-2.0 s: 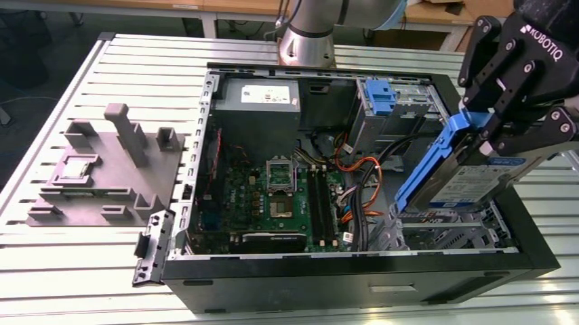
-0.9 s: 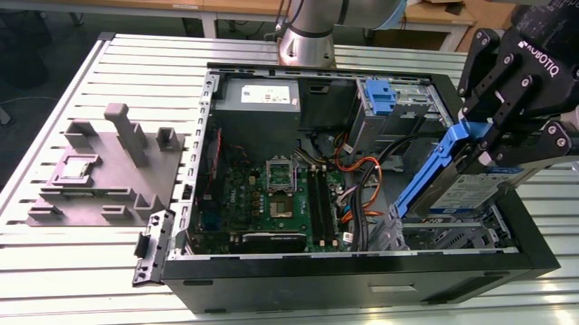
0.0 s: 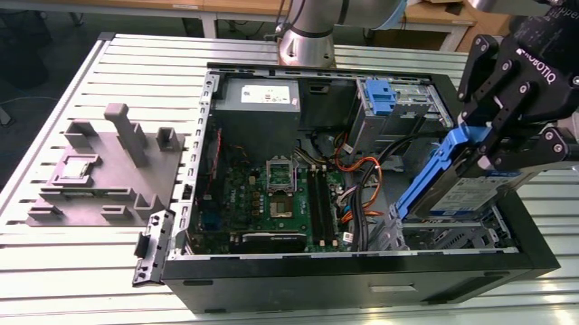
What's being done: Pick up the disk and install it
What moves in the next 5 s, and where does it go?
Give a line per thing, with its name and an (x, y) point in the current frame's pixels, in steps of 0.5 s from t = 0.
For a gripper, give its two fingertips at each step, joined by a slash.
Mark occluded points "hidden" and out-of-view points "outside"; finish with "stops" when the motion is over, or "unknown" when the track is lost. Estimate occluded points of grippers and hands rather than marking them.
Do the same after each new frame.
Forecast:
hard disk in blue caddy: (467, 178) (466, 178) (465, 180) (464, 181) (464, 181) (464, 181) (424, 227) stops
gripper: (457, 148)/(467, 170) (456, 150)/(467, 172) (456, 152)/(466, 174) (455, 154)/(464, 175) (455, 154)/(464, 175) (455, 154)/(464, 175) (453, 148)/(468, 180) (453, 148)/(468, 180) (452, 150)/(466, 181) (450, 163)/(457, 179) (449, 175)/(450, 177)

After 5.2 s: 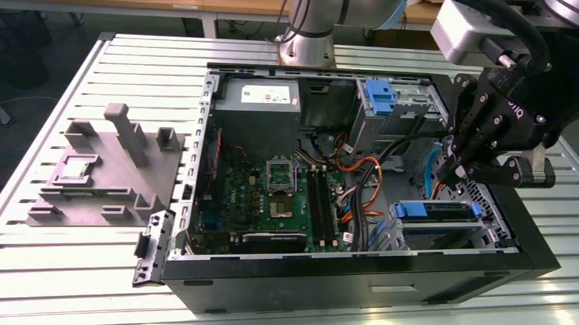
gripper: (448, 177)/(448, 177) (448, 177)/(448, 178) (448, 177)/(448, 178) (447, 179)/(447, 179) (443, 183)/(443, 183) (440, 188)/(440, 188) (438, 190)/(438, 190) (438, 190)/(438, 190) (438, 190)/(438, 190) (437, 191)/(437, 191) (434, 194)/(434, 194)

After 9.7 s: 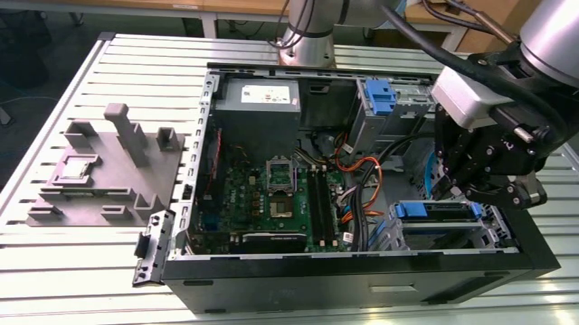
gripper: (443, 194)/(443, 194) (448, 193)/(448, 193) (449, 193)/(449, 193) (449, 193)/(450, 193) (452, 193)/(452, 193) (455, 193)/(455, 193) stops

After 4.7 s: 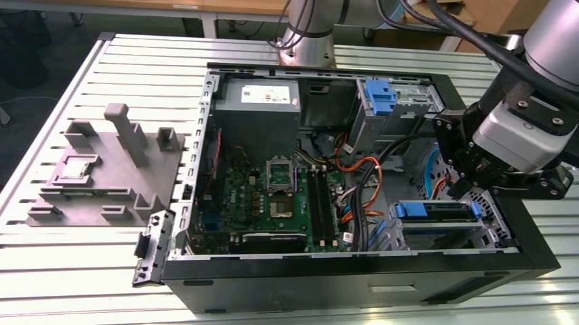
gripper: (458, 192)/(459, 192) (458, 192)/(458, 192) (458, 192)/(458, 192) (458, 192)/(458, 192) (460, 189)/(460, 189) (463, 185)/(463, 185) (466, 182)/(466, 182) (469, 183)/(469, 183) (471, 183)/(471, 183) (472, 179)/(473, 179) (472, 173)/(473, 173)

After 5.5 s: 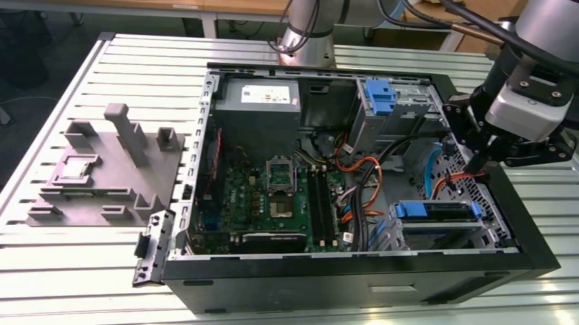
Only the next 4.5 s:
gripper: (474, 168)/(474, 169) (477, 167)/(477, 167) (479, 167)/(479, 167) (481, 169)/(481, 169) (481, 169)/(481, 169) (480, 167)/(480, 167) (480, 168)/(481, 169) (477, 168)/(488, 171) (475, 168)/(493, 173) (477, 169)/(495, 173)

